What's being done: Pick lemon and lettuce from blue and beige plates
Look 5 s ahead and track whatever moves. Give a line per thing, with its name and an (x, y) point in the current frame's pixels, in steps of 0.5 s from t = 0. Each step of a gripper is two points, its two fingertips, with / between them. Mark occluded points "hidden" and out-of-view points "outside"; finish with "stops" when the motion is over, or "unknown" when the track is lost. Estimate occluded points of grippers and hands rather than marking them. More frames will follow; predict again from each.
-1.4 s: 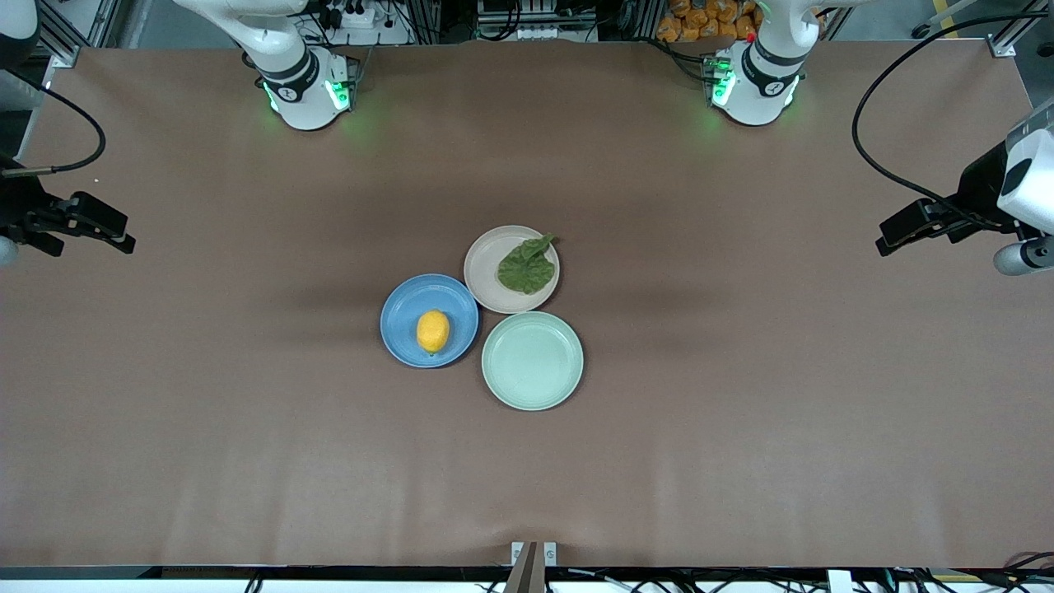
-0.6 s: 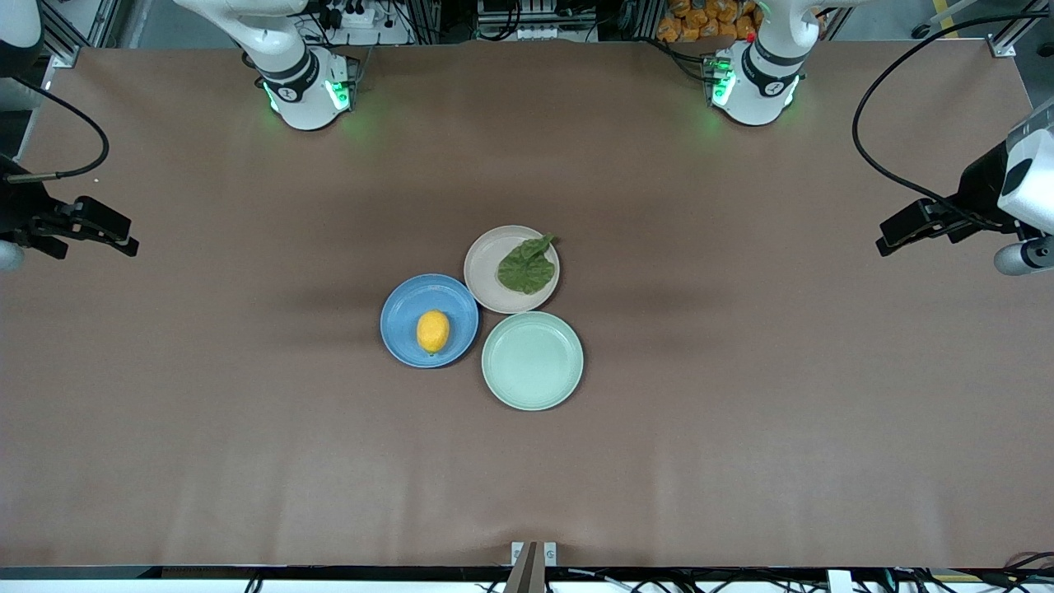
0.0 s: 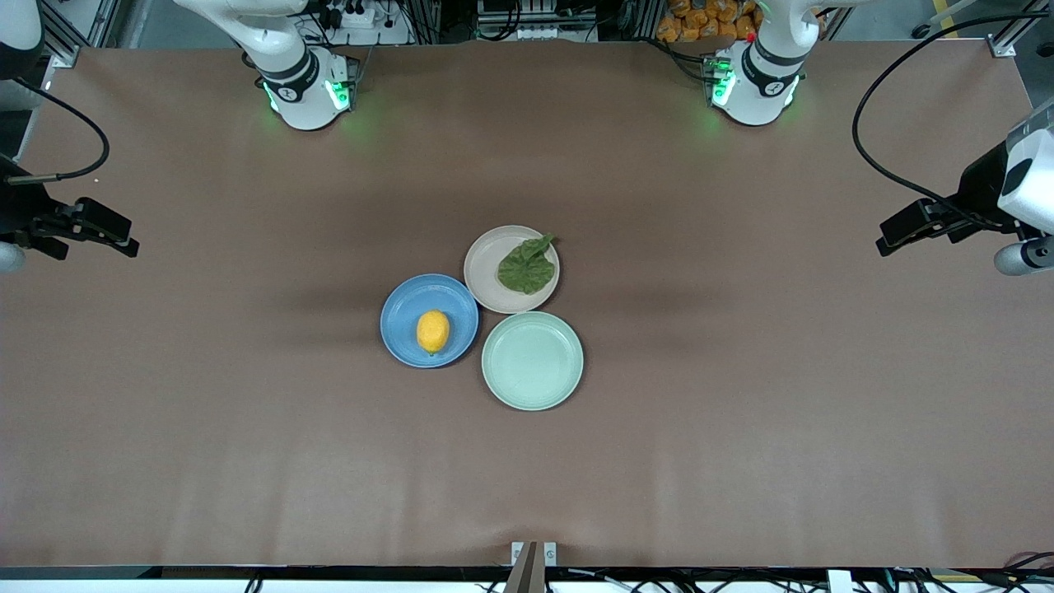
robot's left gripper: (882, 251)/(946, 238) (882, 251)/(946, 238) (872, 249)/(936, 238) (766, 241)/(829, 238) (622, 234)/(679, 232) (542, 248)/(590, 243) (512, 245)/(555, 240) (504, 240)/(546, 236) (505, 251)/(546, 246) stops
robot's right gripper: (69, 253)/(134, 250) (67, 253)/(132, 251) (65, 253)/(129, 250) (72, 257)/(135, 255) (127, 277)/(186, 272) (216, 311)/(270, 305) (316, 327)/(365, 326) (388, 336)/(433, 340) (404, 337)/(447, 342) stops

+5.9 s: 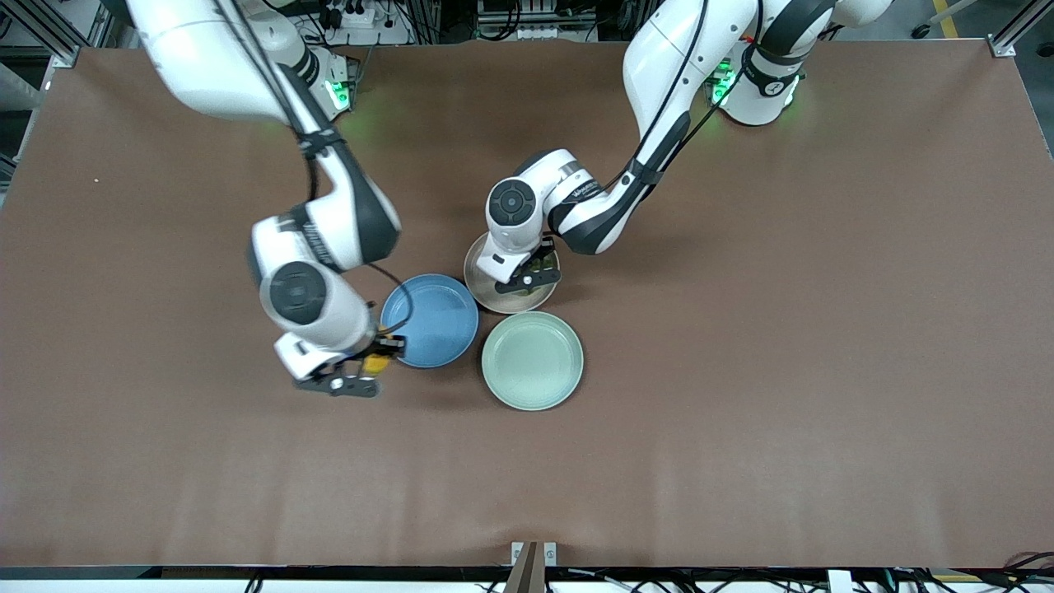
yellow lemon: (376, 352) (252, 365) (205, 381) (224, 384) (236, 382) stops
green lettuce leaf: (527, 265) (530, 262) (530, 262) (530, 262) (530, 262) (530, 262) hidden hidden hidden (779, 324) (767, 339)
robot's left gripper: (514, 262)/(528, 259) (519, 270)/(530, 267) (514, 269)/(538, 262) (500, 273)/(537, 262) (508, 272)/(523, 267) (516, 269)/(522, 268) (539, 270)/(540, 270) (611, 282)/(613, 282) (721, 313)/(722, 313) (787, 330)/(788, 330) (774, 340)/(799, 331)
robot's right gripper: (360, 349)/(393, 352) (234, 367)/(268, 369) (182, 383)/(214, 382) (217, 386)/(247, 384) (228, 387)/(257, 384) (204, 393)/(249, 390) (157, 391)/(207, 387) (118, 392)/(175, 387) (52, 376)/(117, 373) (14, 357)/(84, 355) outside/(56, 345)

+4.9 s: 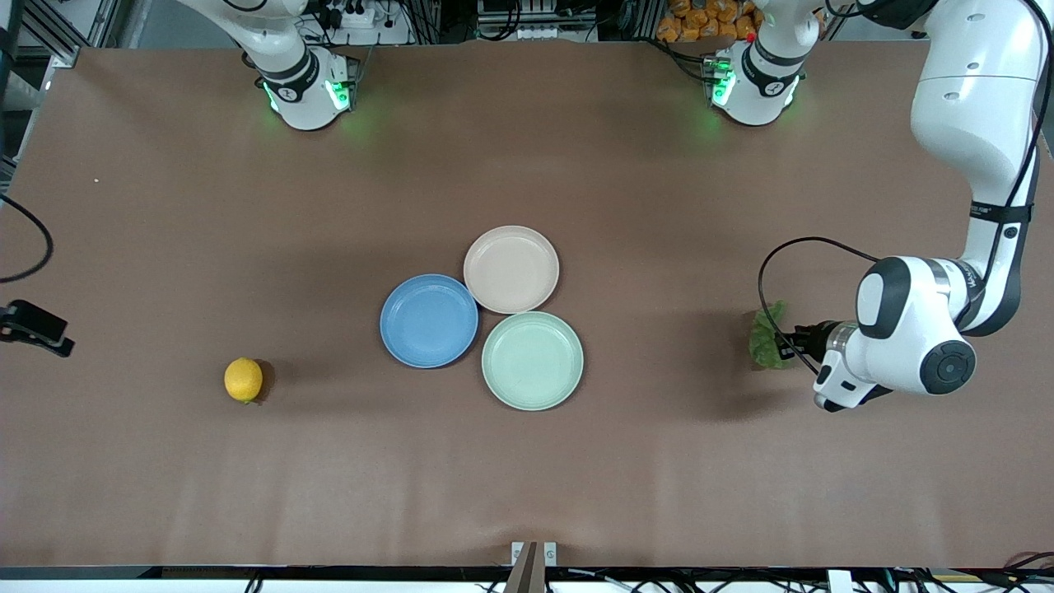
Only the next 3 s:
robot's left gripper: (779, 337)/(796, 332) (779, 353)/(822, 338) (821, 358)/(870, 341) (849, 344)/(903, 326) (870, 300)/(930, 282) (870, 262)/(933, 245) (853, 250)/(919, 240)
robot's right gripper: outside/(69, 351) outside/(36, 301) outside/(31, 259) outside/(43, 243) (45, 230)/(109, 223) (45, 209)/(113, 203) (47, 209)/(115, 203)

